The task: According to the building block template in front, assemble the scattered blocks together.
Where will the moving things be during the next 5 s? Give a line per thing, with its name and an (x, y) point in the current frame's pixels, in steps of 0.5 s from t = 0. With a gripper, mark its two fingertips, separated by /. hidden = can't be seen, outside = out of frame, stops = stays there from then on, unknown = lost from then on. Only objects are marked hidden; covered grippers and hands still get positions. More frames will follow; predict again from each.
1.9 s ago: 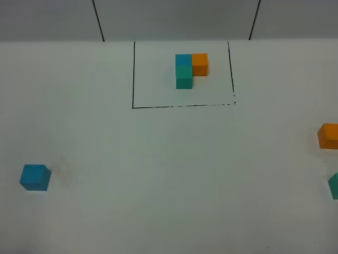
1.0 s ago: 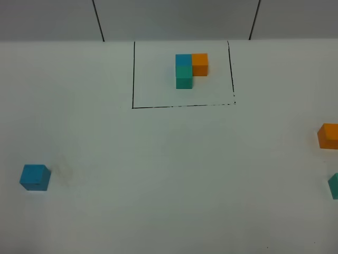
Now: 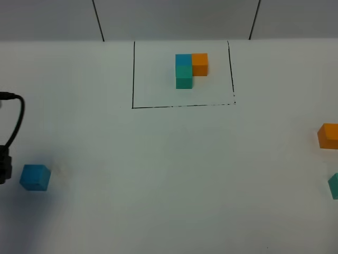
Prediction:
blue cube: (35, 177) (35, 177) (35, 177) (35, 167) (96, 124) (153, 106) (169, 112) (176, 121) (181, 127) stops
left gripper: (2, 183)/(0, 183) (34, 186)/(2, 186) (48, 188)/(8, 188) (38, 180)/(14, 177) (95, 141)/(89, 122) (146, 123)/(148, 101) (162, 127)/(164, 106) (170, 136)/(172, 114) (176, 142)/(177, 119) (176, 142)/(177, 119) (175, 144)/(176, 107)

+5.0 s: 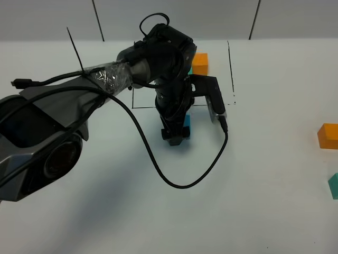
left gripper: (175, 144)/(176, 107) (149, 108)/(127, 80) (79, 93)/(37, 70) outside outside outside outside outside outside outside outside

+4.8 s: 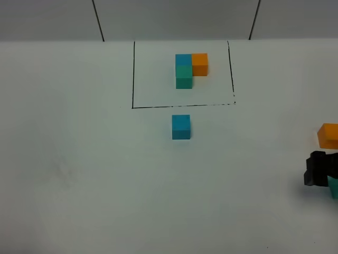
green cube: (337, 186) (337, 186) (337, 187) (336, 186) (270, 178) (201, 163) (183, 155) (181, 152) (181, 150) (183, 147) (183, 146)
right gripper: (308, 183)/(337, 185) (322, 190)/(337, 191) (327, 195)/(337, 195) (329, 195)/(337, 196) (259, 188)/(281, 191) (189, 175)/(214, 175) (171, 167)/(194, 165) (170, 164)/(193, 163) (170, 162)/(193, 161) (172, 160)/(194, 158) (172, 159)/(194, 157)

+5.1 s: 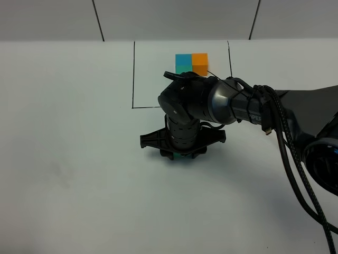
right gripper: (172, 159)/(194, 157) (171, 158)/(193, 156) (171, 156)/(193, 155) (170, 156)/(192, 155) (162, 153)/(198, 151) (179, 139)/(231, 138) (235, 122)/(287, 125) (300, 125)/(337, 127) (311, 134)/(337, 136) (314, 140)/(337, 141) (312, 142)/(334, 140)

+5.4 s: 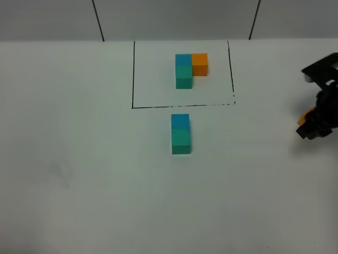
orange cube: (310, 121) (252, 116) (221, 119) (212, 122) (209, 122) (209, 123) (205, 126) (204, 126) (202, 126) stops
right gripper: (302, 134)/(318, 117) (258, 130)/(261, 109) (232, 132)/(230, 110) (222, 136)/(221, 114) (218, 137)/(218, 114) (218, 138)/(217, 115) (216, 141)/(214, 118) (214, 142)/(212, 119) (212, 142)/(211, 119) stops

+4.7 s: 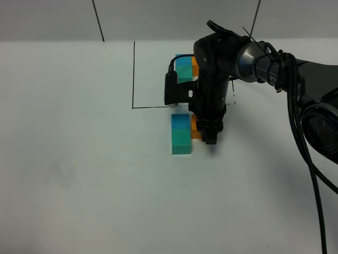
right gripper: (211, 142)/(209, 119) (210, 142)/(208, 119) (209, 142)/(208, 119) (210, 142)/(207, 119) (209, 142)/(207, 117) (208, 133)/(211, 101) (230, 92)/(253, 68) outside outside outside outside

